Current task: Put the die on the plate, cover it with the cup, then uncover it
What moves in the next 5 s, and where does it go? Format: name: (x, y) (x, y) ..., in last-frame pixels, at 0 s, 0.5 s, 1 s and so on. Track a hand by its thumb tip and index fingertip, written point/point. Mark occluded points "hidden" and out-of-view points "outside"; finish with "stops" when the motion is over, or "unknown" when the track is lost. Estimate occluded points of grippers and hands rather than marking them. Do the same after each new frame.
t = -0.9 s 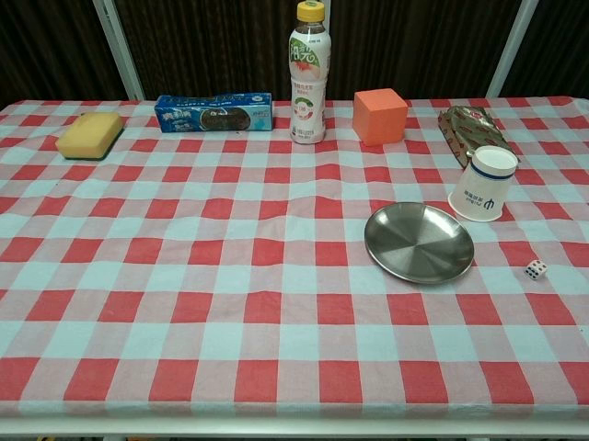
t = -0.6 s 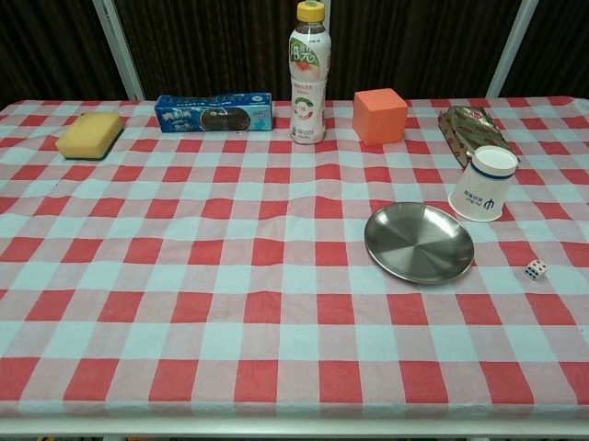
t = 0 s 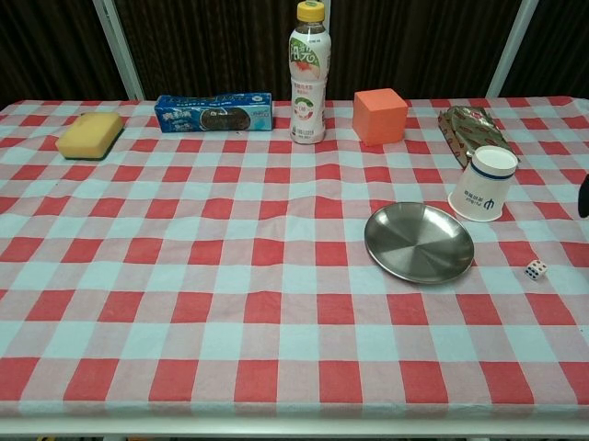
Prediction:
white die: (536, 269) (536, 269) (525, 259) (421, 234) (424, 255) (421, 253) (421, 253) (421, 253) hidden hidden hidden
white paper cup: (483, 185) (483, 185) (483, 185) (483, 185) (483, 185) (483, 185) (482, 186) (448, 163) (422, 226) (419, 224) (415, 215)
five-fingered robot hand: (587, 254)/(583, 215) (541, 278)/(524, 254) (528, 268)/(516, 251) (426, 243)/(414, 227) (449, 186)/(399, 106) (525, 184)/(505, 123) (492, 186)/(480, 148) (465, 166)/(442, 127) (442, 231)/(411, 191) (437, 228)/(408, 190) (431, 217)/(405, 181)

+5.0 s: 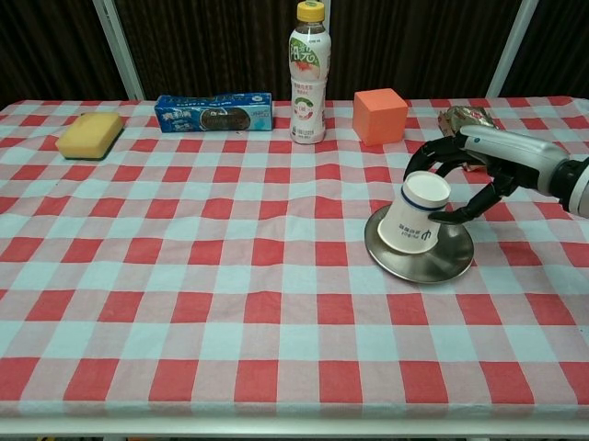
white paper cup: (414, 213) (417, 226) (415, 226) (414, 226) (414, 220) (412, 211) (412, 217) (409, 221) (413, 210) (477, 165) (490, 181)
five-fingered robot hand: (431, 216)/(405, 180) (433, 230)/(404, 193) (434, 231)/(402, 193) (433, 230)/(402, 193) (432, 223)/(401, 188) (428, 214)/(399, 179) (429, 221)/(398, 186) (427, 225)/(397, 189) (431, 214)/(402, 176) (497, 166)/(476, 120) (521, 173)/(501, 106)

